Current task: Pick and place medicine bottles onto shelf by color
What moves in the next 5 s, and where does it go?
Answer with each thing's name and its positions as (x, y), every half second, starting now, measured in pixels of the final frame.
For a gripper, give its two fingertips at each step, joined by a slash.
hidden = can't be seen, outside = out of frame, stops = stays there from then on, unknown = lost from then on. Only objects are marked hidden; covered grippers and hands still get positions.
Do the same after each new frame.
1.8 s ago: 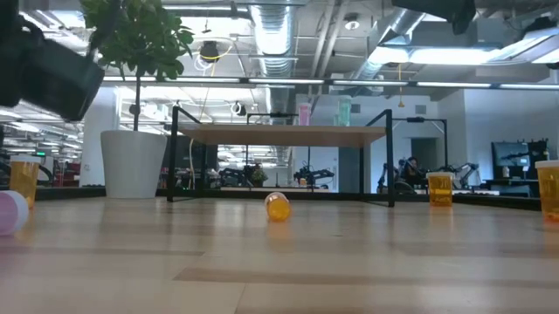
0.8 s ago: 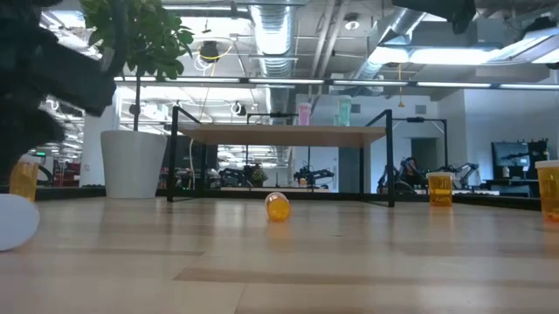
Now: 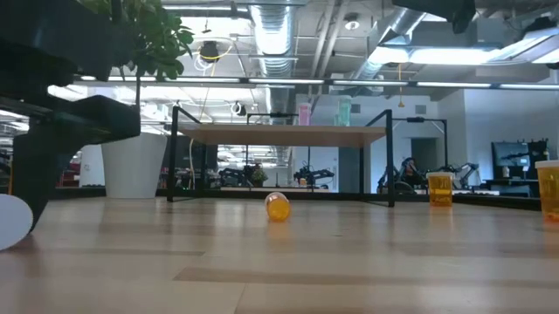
pink medicine bottle with white cap: (4, 222) (16, 222) hidden hidden hidden hidden hidden hidden hidden hidden hidden
robot's left gripper: (26, 235)/outside (18, 235)/outside (193, 76)/(178, 65) outside outside outside outside outside outside outside outside
robot's right gripper: outside/(393, 1) outside/(393, 1) outside/(393, 1) outside outside outside outside outside outside outside outside

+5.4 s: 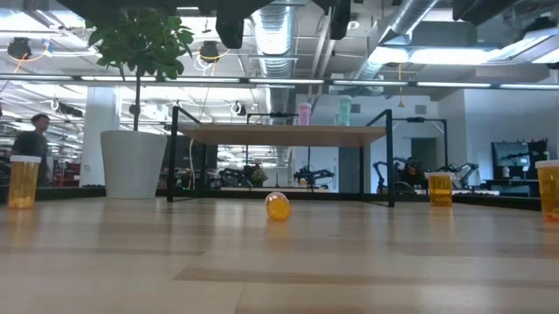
robot's left gripper: outside outside outside (263, 2)/outside outside outside outside outside (302, 5)/outside outside outside

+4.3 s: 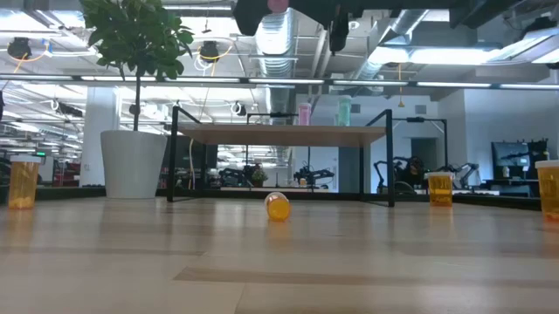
pink medicine bottle with white cap: (278, 2) (278, 1) (278, 1) (279, 2) (295, 19) (306, 73) (303, 103) (304, 110) stops
robot's left gripper: outside outside outside outside (305, 4)/outside (313, 62)/(318, 60) (306, 91)/(311, 90) (308, 102)/(313, 102) (308, 107)/(315, 106) (307, 108)/(315, 107) (302, 116)/(312, 115)
robot's right gripper: outside outside outside outside/(271, 2) outside/(312, 28) outside/(367, 21) (363, 1)/(370, 26) outside/(368, 23) outside/(367, 20) stops

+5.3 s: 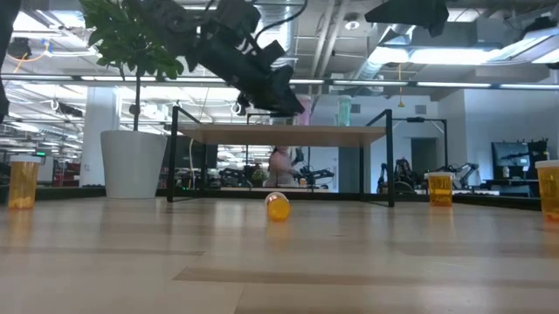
orange medicine bottle with white cap: (440, 189) (440, 189) (440, 189) (440, 189) (440, 189) (440, 189) (440, 189) (439, 189) (437, 176) (429, 144) (422, 112)
robot's left gripper: (292, 112)/(301, 111) (272, 79)/(279, 76) (230, 21)/(229, 6) (203, 12)/outside (199, 6)/outside (199, 6)/outside (197, 14)/outside (196, 26)/(189, 10) stops
robot's right gripper: outside/(367, 19) outside/(368, 24) (387, 64)/(400, 78) (447, 133)/(471, 132) (436, 142)/(456, 141) (438, 164)/(458, 164) (432, 173)/(452, 172) (428, 173)/(449, 174) (426, 183)/(446, 184) (422, 166)/(435, 168) (415, 109)/(428, 119)

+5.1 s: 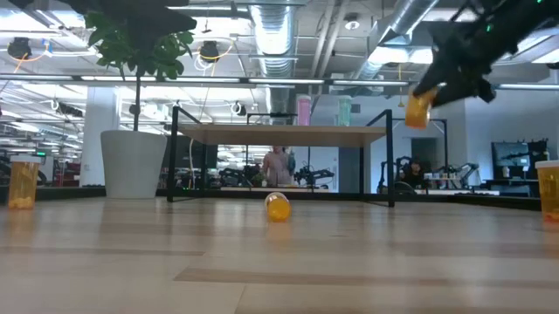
orange medicine bottle with white cap: (420, 106) (391, 60) (342, 35) (314, 25) (307, 24) (301, 22) (297, 22) (298, 23) (298, 24) (294, 27) (284, 35)
robot's left gripper: (196, 25)/(188, 5) (221, 13)/outside (279, 14)/outside (303, 25)/outside (301, 26)/outside (298, 23)/outside (296, 24)/outside (297, 22)/outside (296, 16)/outside (295, 18)/outside (288, 29)/(283, 5)
robot's right gripper: (412, 94)/(423, 105) (387, 31)/(391, 55) (341, 19)/(344, 46) outside/(314, 29) (294, 4)/(298, 33) (294, 1)/(298, 31) outside/(297, 29) outside/(297, 29) outside/(297, 30) outside/(297, 29) outside/(320, 21)

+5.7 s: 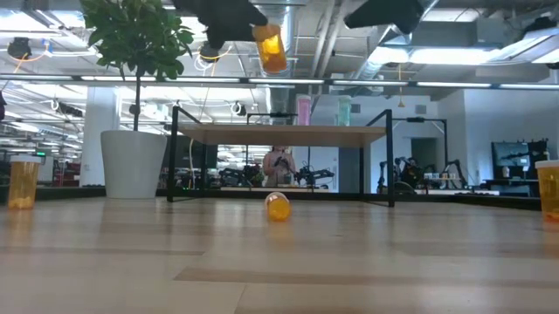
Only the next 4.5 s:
orange medicine bottle with white cap: (270, 47) (271, 58) (272, 69) (272, 82) (270, 101) (269, 114) (269, 116) stops
robot's left gripper: (263, 39)/(264, 27) (256, 43)/(260, 34) (249, 49)/(254, 41) (267, 73)/(272, 66) (267, 100)/(273, 95) (260, 110)/(266, 106) (265, 107)/(271, 103) (264, 118)/(272, 114) (256, 103)/(264, 97) (253, 38)/(254, 23)
robot's right gripper: outside/(348, 26) (353, 19)/(352, 52) (361, 27)/(362, 53) outside/(392, 27) outside/(394, 31) outside/(394, 31) outside/(393, 28) outside/(393, 27) outside/(393, 28) outside

